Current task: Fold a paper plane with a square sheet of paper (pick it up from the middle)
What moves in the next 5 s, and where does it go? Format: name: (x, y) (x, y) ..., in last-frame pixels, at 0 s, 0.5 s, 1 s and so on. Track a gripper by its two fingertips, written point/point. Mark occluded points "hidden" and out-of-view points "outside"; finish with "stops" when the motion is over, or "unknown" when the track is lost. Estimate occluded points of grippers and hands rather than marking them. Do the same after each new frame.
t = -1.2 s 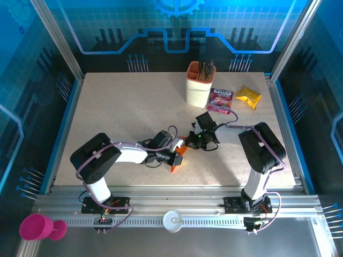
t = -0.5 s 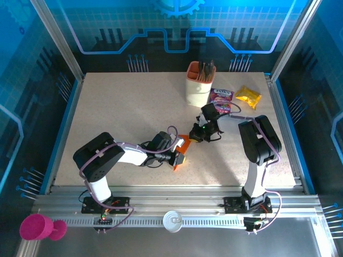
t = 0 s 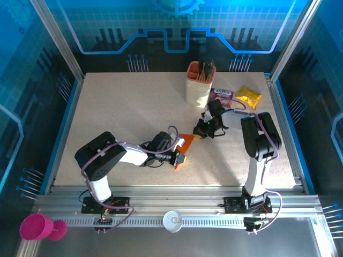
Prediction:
orange folded paper: (183, 148) (181, 149) (181, 149) (181, 149) (182, 149) (184, 150) (182, 150) (175, 151) (168, 152) (160, 153) (164, 154)
robot's left gripper: (185, 159)/(185, 159) (184, 159)/(184, 159) (173, 129)/(180, 128) (170, 141)/(177, 141) (174, 142)/(180, 141) (181, 144)/(184, 144) (184, 146)/(185, 146) (166, 137)/(167, 137) (162, 144)/(162, 144) (160, 144)/(166, 146) (160, 150)/(167, 151)
robot's right gripper: (194, 135)/(194, 135) (207, 128)/(207, 128) (196, 150)/(196, 150) (192, 152)/(192, 152) (191, 152)/(191, 152) (191, 153)/(191, 153) (191, 152)/(191, 152) (196, 149)/(196, 149) (198, 163)/(198, 163) stops

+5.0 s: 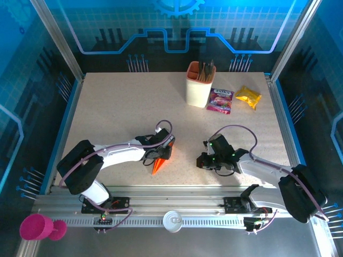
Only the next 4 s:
orange folded paper: (164, 154) (166, 157) (169, 153) (173, 149) (171, 148) (169, 146) stops
robot's left gripper: (160, 150)/(167, 151) (162, 154)/(169, 156) (162, 156)/(171, 158) (168, 147)/(177, 149) (168, 143)/(177, 145) (169, 139)/(179, 142) (142, 114)/(164, 115) (109, 132)/(131, 130) (99, 129)/(117, 124)
robot's right gripper: (197, 164)/(197, 164) (196, 163)/(196, 163) (196, 163)/(196, 163) (197, 161)/(197, 161) (198, 160)/(198, 160) (198, 160)/(198, 160) (209, 136)/(224, 140) (230, 132)/(248, 139) (231, 124)/(250, 125)

